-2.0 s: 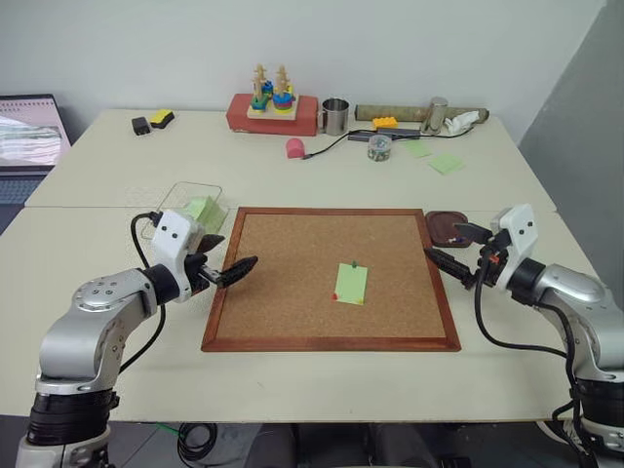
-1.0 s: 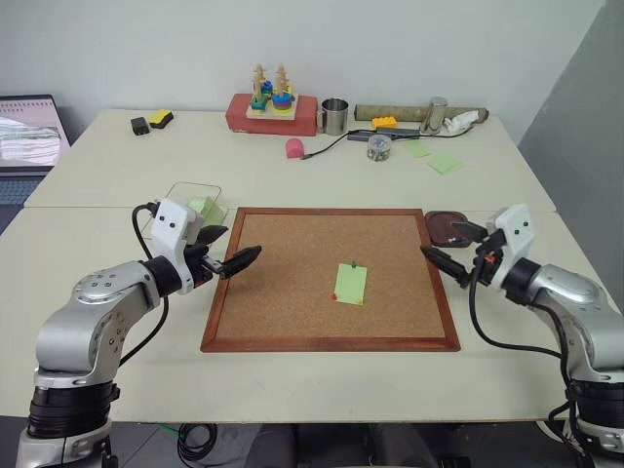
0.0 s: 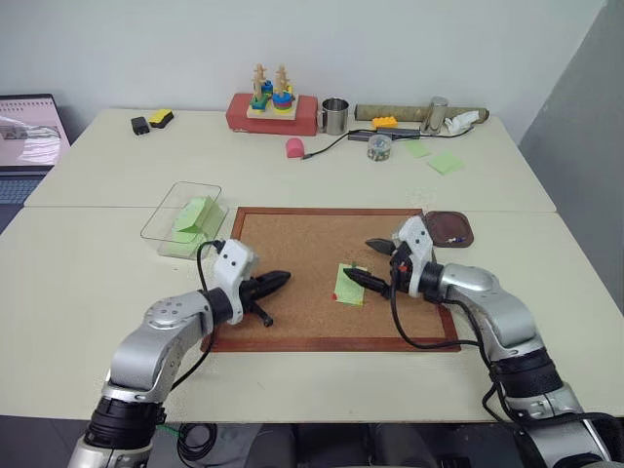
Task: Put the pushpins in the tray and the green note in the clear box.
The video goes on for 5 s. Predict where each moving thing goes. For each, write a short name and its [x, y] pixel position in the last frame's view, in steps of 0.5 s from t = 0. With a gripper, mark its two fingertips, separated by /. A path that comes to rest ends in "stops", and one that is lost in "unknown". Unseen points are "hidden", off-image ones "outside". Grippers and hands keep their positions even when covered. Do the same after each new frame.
left gripper: [291, 275]/[289, 273] [295, 283]/[293, 280] stops
right gripper: [343, 270]/[365, 242] [335, 273]/[357, 248] [339, 268]/[353, 253] [345, 262]/[349, 258] [348, 259]/[350, 256] [368, 235]/[370, 233] [433, 205]/[435, 203] [444, 218]/[447, 216] [444, 222]/[447, 219] [440, 224]/[453, 215] [436, 224]/[457, 212]

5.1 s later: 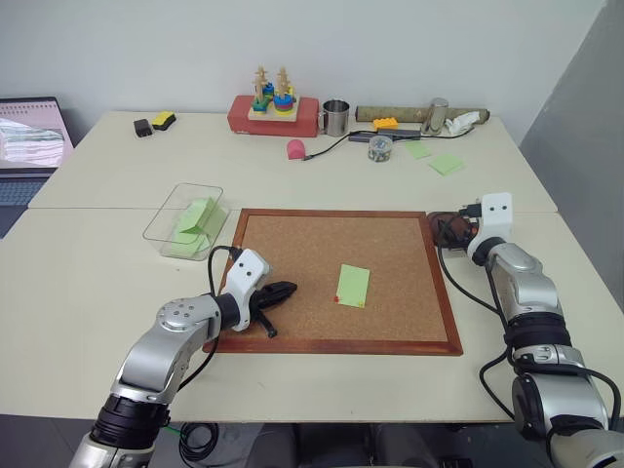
green paper note: [353, 286] [352, 286] [351, 286] [351, 286] [351, 286] [351, 286] [349, 285] [340, 281] stops
right gripper: [436, 224]/[458, 212] [417, 245]/[437, 226] [385, 281]/[401, 250] [364, 306]/[373, 275] [355, 307]/[360, 288] [348, 306]/[349, 298] [348, 299]/[349, 295] [359, 268]/[361, 265] [424, 215]/[426, 212] [447, 224]/[451, 220] [444, 214]/[460, 209]

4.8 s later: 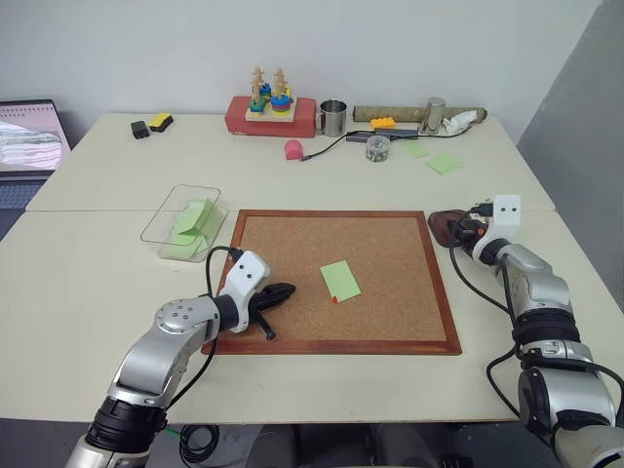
red pushpin: [335, 299] [335, 299] [335, 299] [335, 299] [335, 299] hidden hidden hidden [351, 279] [342, 283] [335, 283]
green paper note: [340, 281] [340, 281] [340, 281] [340, 281] [340, 281] [340, 279] [339, 272] [352, 259] [352, 252] [341, 253] [334, 251]
left gripper: [295, 288]/[293, 286] [295, 288]/[293, 286] [295, 288]/[293, 286] [295, 288]/[293, 286] [295, 289]/[293, 287] [295, 289]/[293, 287] [295, 289]/[293, 287] [309, 276]/[298, 273] [318, 266]/[313, 263] [329, 263]/[325, 260] [332, 260]/[330, 257]
right gripper: [448, 225]/[452, 220] [440, 198]/[472, 191] [381, 240]/[404, 214] [353, 270]/[367, 248] [324, 299]/[331, 282] [322, 294]/[323, 291] [321, 284]/[322, 281] [335, 279]/[336, 274] [337, 280]/[337, 275] [327, 285]/[327, 280] [320, 285]/[320, 280]

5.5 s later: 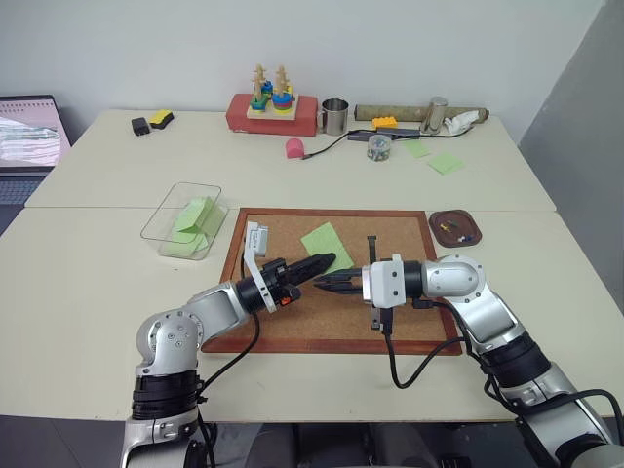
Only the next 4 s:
green paper note: [328, 250] [324, 255] [321, 252] [354, 238] [358, 237] [315, 214] [223, 186] [160, 191] [190, 214]
left gripper: [335, 257]/[334, 254] [332, 261]/[331, 259] [329, 258]/[327, 256] [361, 246]/[359, 244] [365, 245]/[363, 243] [322, 222]/[321, 220] [230, 194]/[228, 192] [162, 193]/[152, 192] [175, 194]/[137, 194]
right gripper: [313, 285]/[313, 280] [316, 275]/[316, 270] [347, 232]/[347, 228] [434, 214]/[436, 210] [450, 219]/[458, 212] [417, 210]/[435, 194] [354, 221]/[374, 188] [298, 247]/[313, 202] [302, 243]/[319, 199]

